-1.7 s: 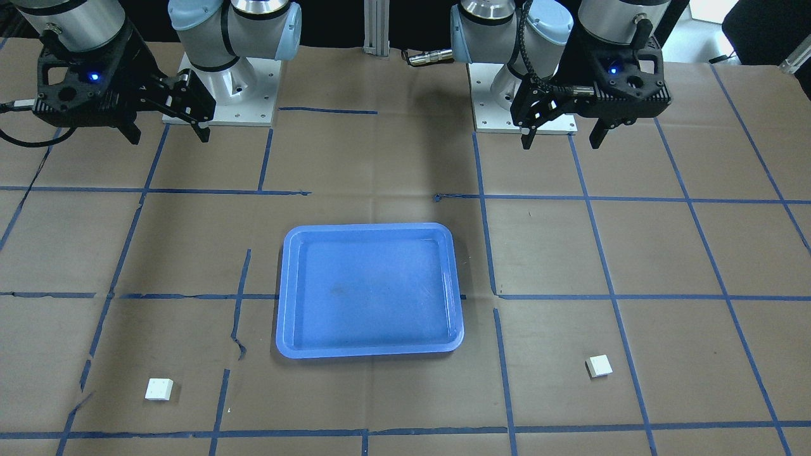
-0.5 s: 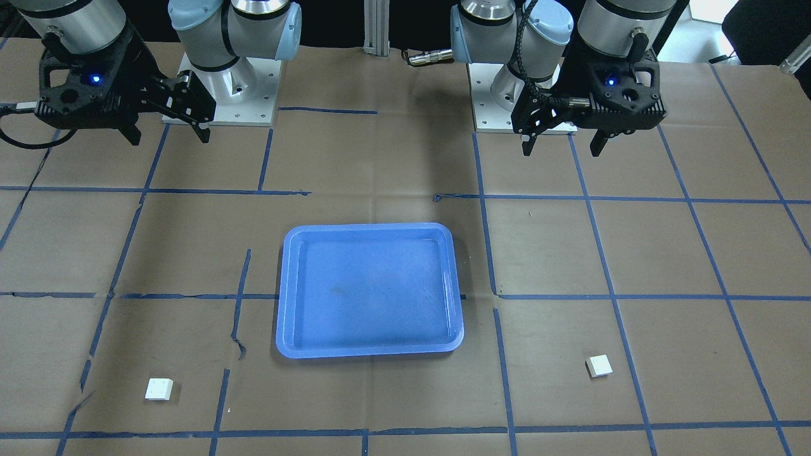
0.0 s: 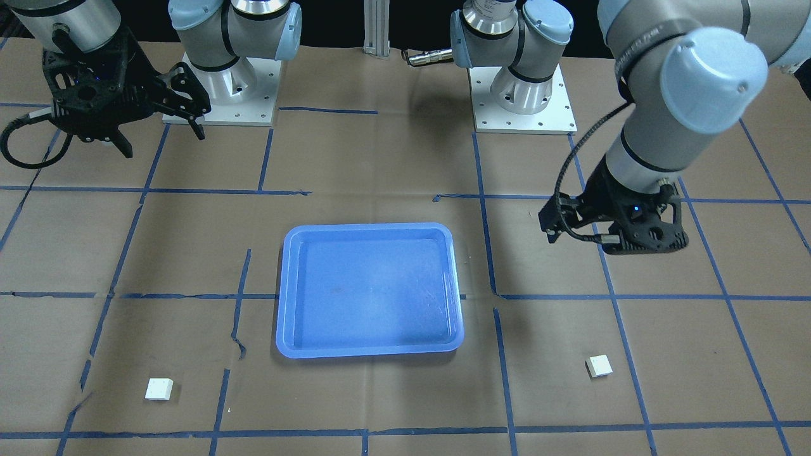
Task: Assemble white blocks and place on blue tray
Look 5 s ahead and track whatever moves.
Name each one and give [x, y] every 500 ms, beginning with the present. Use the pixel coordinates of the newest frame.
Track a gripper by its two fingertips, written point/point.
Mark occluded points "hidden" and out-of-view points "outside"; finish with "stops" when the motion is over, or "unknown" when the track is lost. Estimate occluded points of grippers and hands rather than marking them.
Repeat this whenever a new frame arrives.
small white block: [599, 366] [599, 366] [599, 366] [600, 366] [601, 367] [584, 358] [521, 323] [458, 289] hidden hidden hidden
small white block: [160, 389] [160, 389] [160, 389] [160, 389] [160, 389] [160, 389] [160, 389] [160, 389] [156, 387] [151, 384] [145, 382]
robot's left gripper: [608, 235]/[551, 237] [627, 312]/[577, 318] [626, 342]/[579, 350] [621, 358]/[578, 366] [606, 365]/[586, 368] [600, 356]/[582, 354] [523, 312]/[507, 300] [453, 288]/[446, 271] [408, 276]/[406, 259] [384, 274]/[384, 258] [382, 278]/[381, 262]
robot's right gripper: [200, 137]/[134, 154] [177, 162]/[120, 201] [116, 217]/[76, 275] [70, 302]/[45, 369] [118, 333]/[101, 395] [151, 346]/[137, 402] [155, 351]/[140, 404] [158, 357]/[143, 409] [162, 367]/[152, 403] [160, 376]/[155, 397] [146, 375]/[139, 396]

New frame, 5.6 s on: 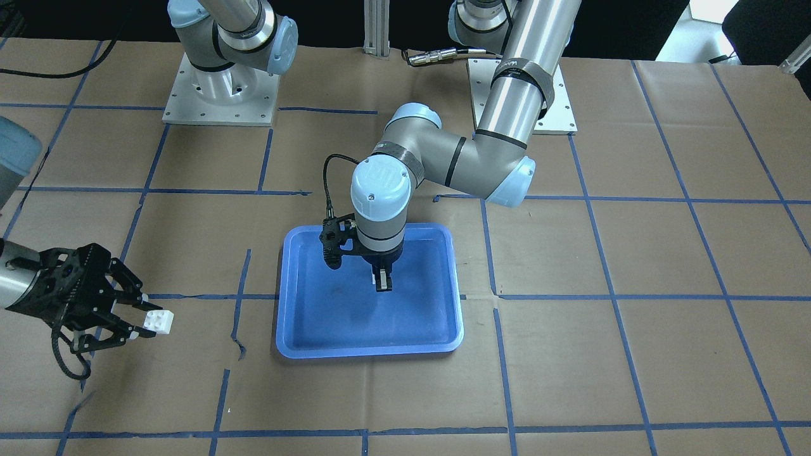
small white block: [158, 322] [177, 291] [196, 260] [231, 262] [283, 265] [326, 269] [358, 273] [362, 274] stops
robot's left gripper: [380, 282]/[379, 266] [381, 284]/[379, 264] [385, 288]/[381, 252] [432, 252]/[420, 213] [485, 212]/[461, 173] [523, 198]/[477, 172] [548, 181]/[489, 172] [554, 173]/[490, 168] stops
robot's right gripper: [160, 313]/[154, 334] [186, 260]/[182, 278] [196, 252]/[193, 270] [220, 253]/[217, 271] [290, 257]/[287, 273] [344, 264]/[342, 280] [356, 267]/[354, 283] [358, 271]/[356, 286] [362, 269]/[360, 284] stops

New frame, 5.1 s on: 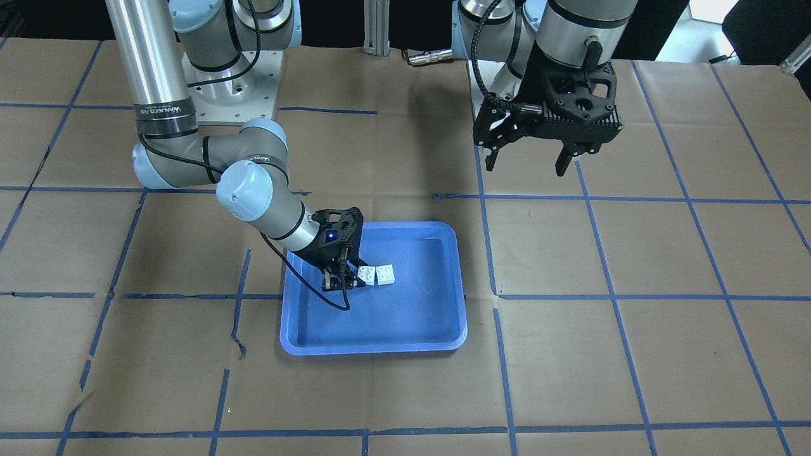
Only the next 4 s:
robot's right gripper: [365, 268]/[363, 283] [366, 267]/[364, 282] [369, 266]/[368, 281] [370, 264]/[367, 283] [369, 260]/[366, 287] [360, 253]/[350, 294] [324, 236]/[292, 272] [261, 204]/[208, 225] [232, 145]/[169, 150]

